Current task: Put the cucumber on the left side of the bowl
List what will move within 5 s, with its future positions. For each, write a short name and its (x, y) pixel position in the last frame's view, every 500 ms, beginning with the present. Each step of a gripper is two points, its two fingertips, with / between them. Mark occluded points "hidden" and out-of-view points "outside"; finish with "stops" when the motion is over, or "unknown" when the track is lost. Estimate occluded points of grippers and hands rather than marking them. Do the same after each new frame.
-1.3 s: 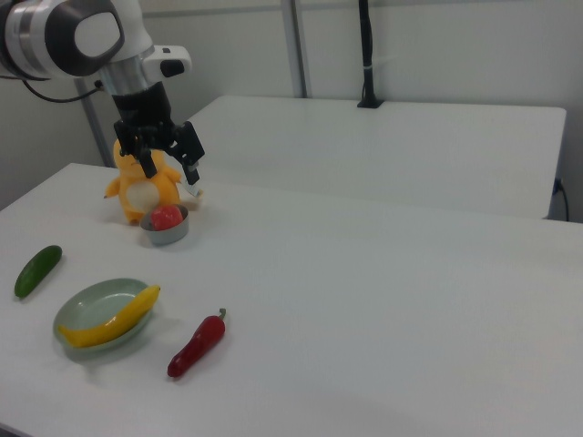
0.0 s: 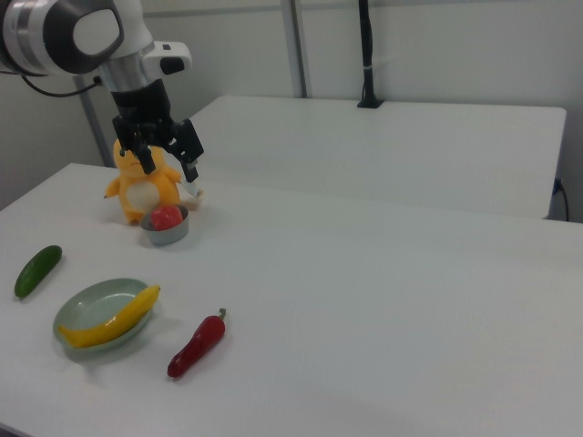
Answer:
green cucumber: (38, 270) (38, 270) (38, 270) (38, 270) (38, 270) (38, 270) (38, 270) (38, 270) (50, 265) (70, 256) (89, 248)
gripper: (193, 179)/(154, 172) (186, 186)/(147, 176) (145, 214)/(107, 205) (103, 225)/(67, 217) (74, 235)/(39, 228) (63, 247)/(31, 240) (36, 259)/(2, 253) (44, 264)/(11, 259) (49, 276)/(28, 274) (48, 270)/(31, 268) (89, 254)/(74, 250)

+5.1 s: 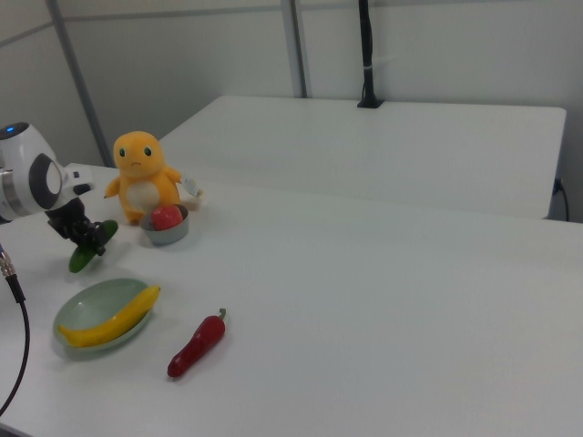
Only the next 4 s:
green cucumber: (93, 246) (109, 243) (116, 227) (119, 217) (119, 222) (121, 234) (122, 244) stops
gripper: (102, 253)/(87, 249) (119, 250)/(104, 247) (130, 227)/(115, 223) (129, 223)/(114, 220) (130, 227)/(114, 224) (131, 233)/(113, 230) (134, 233)/(109, 229) (133, 212)/(104, 207) (118, 196)/(86, 195)

